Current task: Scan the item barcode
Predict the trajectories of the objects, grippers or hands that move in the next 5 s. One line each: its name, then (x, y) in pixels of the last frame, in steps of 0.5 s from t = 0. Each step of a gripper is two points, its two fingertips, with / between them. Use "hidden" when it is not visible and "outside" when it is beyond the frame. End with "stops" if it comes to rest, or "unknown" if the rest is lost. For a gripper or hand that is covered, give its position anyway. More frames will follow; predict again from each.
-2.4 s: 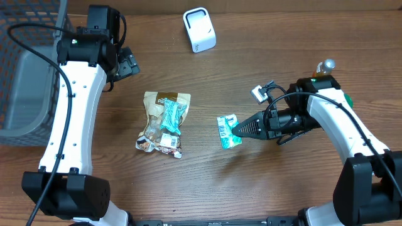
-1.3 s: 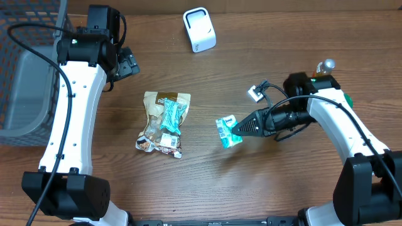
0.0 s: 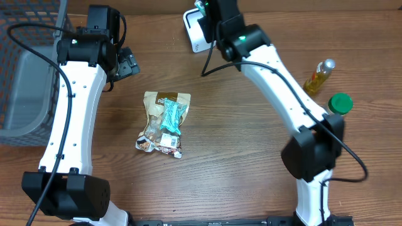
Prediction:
small teal and white tissue pack: (202, 7) (200, 10) (199, 14) (233, 46) (267, 78) (291, 114) (304, 127) stops
robot's right gripper: (214, 14)/(214, 14) (203, 20)/(203, 20) (202, 21)/(202, 21) (205, 23)/(205, 23) (267, 58)/(268, 58) (296, 114)/(297, 114) (294, 119)/(313, 122) (231, 110)/(250, 112) (183, 112)/(195, 113) (177, 117)/(185, 118) (174, 119)/(182, 121)

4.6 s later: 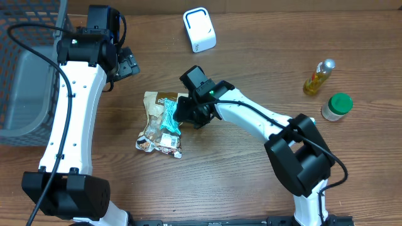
teal snack packet: (171, 116) (170, 117) (170, 117) (170, 117) (169, 117) (169, 117) (169, 117) (169, 117) (167, 118) (164, 121) (168, 121)
beige and brown snack pouch: (163, 124) (163, 124) (163, 124) (163, 124) (161, 125) (161, 125) (161, 125) (161, 125) (159, 126) stops
robot's right gripper: (176, 118)/(184, 119) (174, 119)/(182, 121) (174, 119)/(182, 121) (173, 120)/(182, 121) (172, 120)/(181, 122) (172, 120)/(180, 122) (172, 120)/(180, 122) (172, 120)/(180, 122) (169, 119)/(176, 120) (175, 122)/(175, 122) (210, 120)/(210, 120)

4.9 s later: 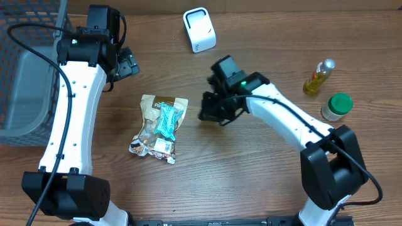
teal snack packet: (168, 121) (168, 121) (168, 121) (168, 121) (168, 121) (167, 122) (165, 122) (165, 122) (171, 122) (177, 122) (179, 122)
beige and brown snack pouch: (158, 128) (158, 128) (158, 128) (158, 128) (158, 128) (158, 128) (158, 129) (156, 130) (162, 129) (167, 129) (170, 129)
robot's right gripper: (203, 118)/(203, 118) (224, 125)/(224, 125) (227, 126)/(227, 126) (229, 125)/(229, 125) (182, 111)/(197, 113) (171, 122)/(179, 124) (171, 123)/(175, 123) (172, 124)/(172, 124) (197, 122)/(197, 122) (232, 125)/(232, 125) (235, 124)/(235, 124)

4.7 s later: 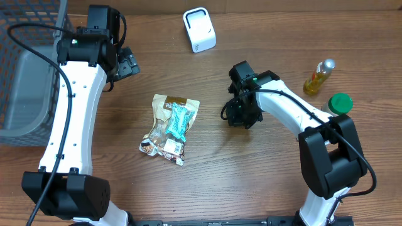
robot's right gripper: (234, 124)/(234, 124) (230, 123)/(233, 123) (187, 116)/(201, 119) (179, 119)/(191, 123) (182, 121)/(188, 123) (184, 121)/(186, 122) (189, 122)/(189, 122) (211, 116)/(218, 118) (183, 123)/(196, 126) (186, 129)/(186, 129) (209, 117)/(209, 117)

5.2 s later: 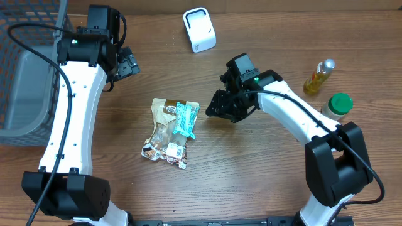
teal snack packet: (185, 121) (185, 121) (182, 123) (185, 117) (212, 119) (226, 122) stops
robot's right gripper: (208, 114)/(218, 116) (186, 120)/(200, 122) (185, 123)/(194, 125) (189, 119)/(189, 119) (216, 116)/(216, 116) (232, 121)/(232, 121) (223, 117)/(246, 116) (229, 111)/(234, 110) (221, 125)/(221, 125) (226, 130)/(226, 130) (226, 136)/(226, 136)

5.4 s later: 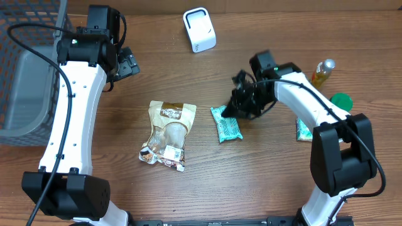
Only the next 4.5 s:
teal snack packet: (227, 124) (227, 124) (226, 124) (226, 124) (221, 126) (218, 127) stops
robot's right gripper: (224, 115)/(224, 115) (221, 112)/(221, 112) (219, 116)/(219, 116) (223, 116)/(223, 116) (221, 143)/(221, 143) (220, 118)/(221, 118) (224, 117)/(225, 117) (225, 109)/(230, 109) (233, 112)/(245, 111) (238, 121)/(246, 121)

